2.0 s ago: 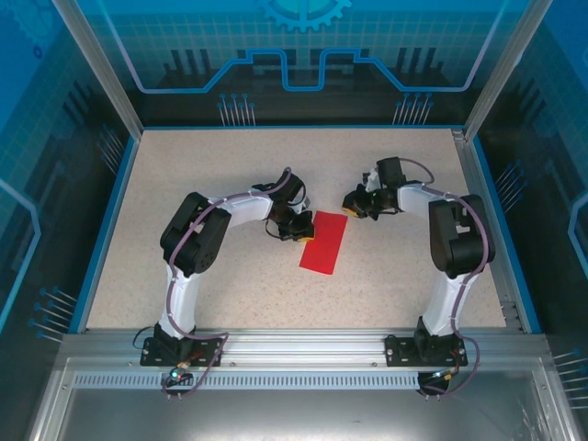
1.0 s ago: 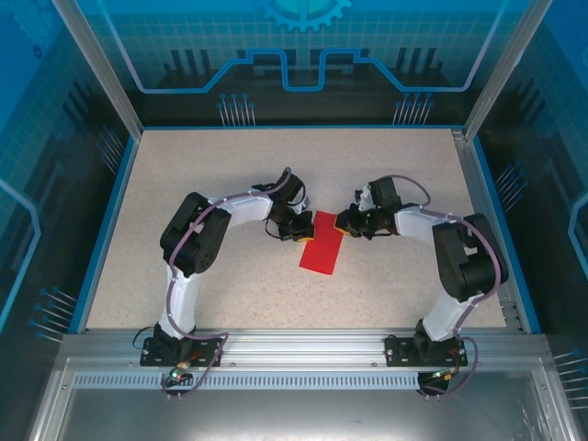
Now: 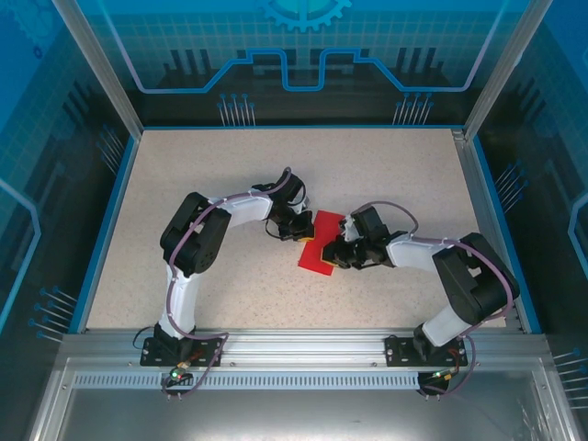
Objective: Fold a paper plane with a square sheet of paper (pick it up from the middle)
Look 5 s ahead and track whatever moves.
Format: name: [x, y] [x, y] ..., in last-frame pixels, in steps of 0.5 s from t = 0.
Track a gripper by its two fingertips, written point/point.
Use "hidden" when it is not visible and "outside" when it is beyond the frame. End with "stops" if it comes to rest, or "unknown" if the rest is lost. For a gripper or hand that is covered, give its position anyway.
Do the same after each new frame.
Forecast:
red folded paper: [323, 243] [323, 243] [317, 247] [317, 247] [317, 247] [295, 238] [290, 236] [290, 236] [295, 239] stops
robot's left gripper: [311, 240]/[311, 240] [309, 241]/[309, 241] [295, 241]/[299, 239] [263, 240]/[270, 236] [252, 241]/[259, 237] [246, 239]/[254, 234] [255, 245]/[264, 238] [256, 241]/[266, 235] [257, 240]/[265, 234] [267, 243]/[276, 237] [271, 241]/[281, 235]
robot's right gripper: [322, 258]/[324, 259] [327, 266]/[330, 267] [322, 241]/[330, 243] [313, 253]/[320, 254] [309, 253]/[316, 254] [284, 241]/[290, 242] [294, 229]/[301, 231] [277, 236]/[284, 238] [288, 256]/[294, 255] [310, 232]/[317, 235] [308, 240]/[315, 243]

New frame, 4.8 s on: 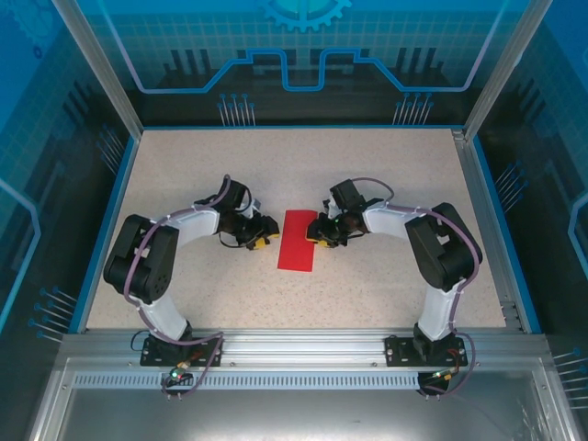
robot's left gripper: [269, 243]/[279, 236] [273, 242]/[283, 235] [276, 241]/[286, 234] [276, 242]/[287, 235] [278, 242]/[288, 235] [277, 243]/[288, 236] [278, 240]/[289, 233] [279, 246]/[291, 239] [283, 245]/[294, 239] [289, 239]/[297, 233] [291, 234]/[297, 227]

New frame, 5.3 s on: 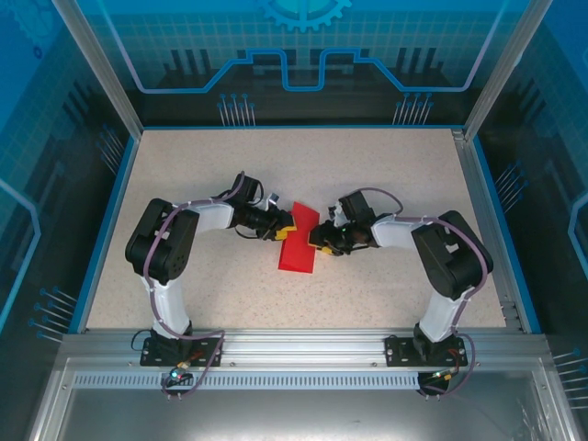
robot's left gripper: [292, 233]/[296, 229] [292, 234]/[295, 231] [292, 235]/[294, 232] [292, 235]/[294, 233] [278, 236]/[288, 228] [275, 249]/[282, 245] [285, 260]/[290, 257] [286, 259]/[289, 258] [280, 258]/[285, 256] stops
robot's right gripper: [309, 243]/[318, 248] [287, 251]/[305, 247] [278, 272]/[296, 259] [289, 264]/[296, 259] [298, 258]/[300, 258] [305, 252]/[306, 252] [303, 251]/[304, 251] [307, 252]/[308, 252] [303, 247]/[304, 247] [302, 253]/[304, 253] [303, 253]/[305, 253]

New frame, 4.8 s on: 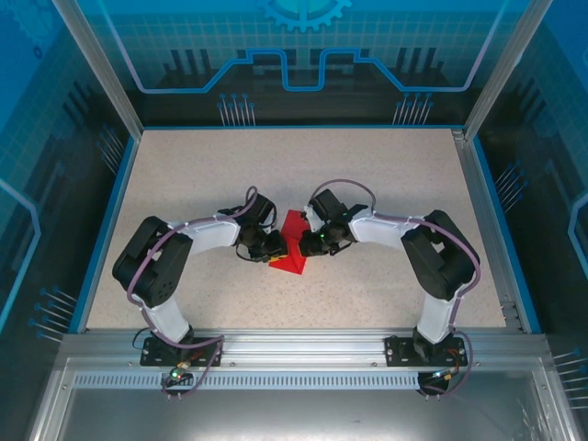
robot's left gripper: [280, 257]/[285, 255] [281, 257]/[285, 256] [281, 257]/[284, 256] [280, 260]/[283, 258] [280, 259]/[283, 258] [280, 249]/[284, 247] [290, 231]/[291, 229] [292, 235]/[293, 234] stops
robot's right gripper: [303, 253]/[304, 252] [304, 255]/[306, 254] [305, 253]/[307, 253] [304, 252]/[306, 252] [304, 253]/[306, 252] [304, 253]/[307, 253] [305, 253]/[307, 253] [304, 253]/[307, 253] [304, 253]/[307, 252] [306, 236]/[317, 236] [288, 261]/[289, 261]

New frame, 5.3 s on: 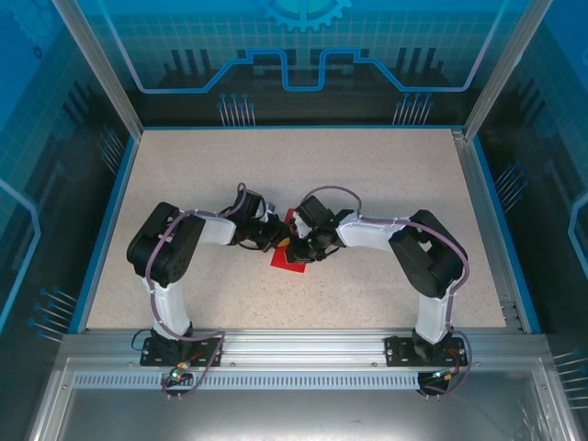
robot's right gripper: [289, 261]/[291, 261] [293, 260]/[296, 260] [297, 263]/[300, 263] [296, 262]/[299, 262] [291, 259]/[294, 259] [293, 262]/[297, 263] [299, 266]/[302, 267] [296, 263]/[299, 263] [297, 266]/[301, 266] [282, 264]/[285, 264] [292, 269]/[295, 269]

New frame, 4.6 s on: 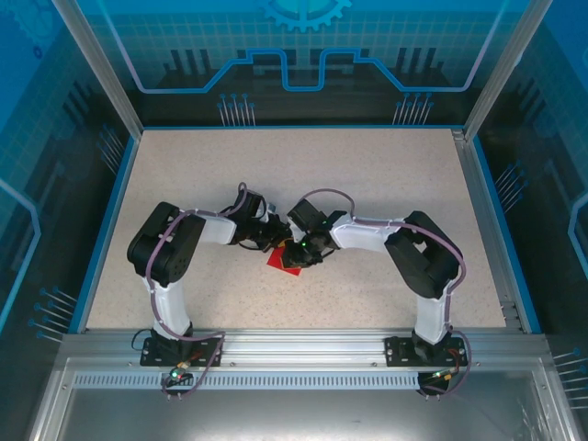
robot's left gripper: [292, 240]/[293, 239] [292, 240]/[293, 239] [293, 242]/[294, 241] [294, 243]/[294, 242] [294, 243]/[294, 242] [293, 243]/[295, 242] [293, 243]/[294, 242] [289, 240]/[295, 235] [299, 247]/[302, 245] [296, 254]/[298, 253] [291, 250]/[292, 249]
robot's right gripper: [286, 266]/[288, 266] [293, 269]/[296, 269] [296, 272]/[300, 272] [304, 277]/[307, 277] [300, 263]/[303, 264] [297, 268]/[299, 268] [300, 267]/[303, 268] stops

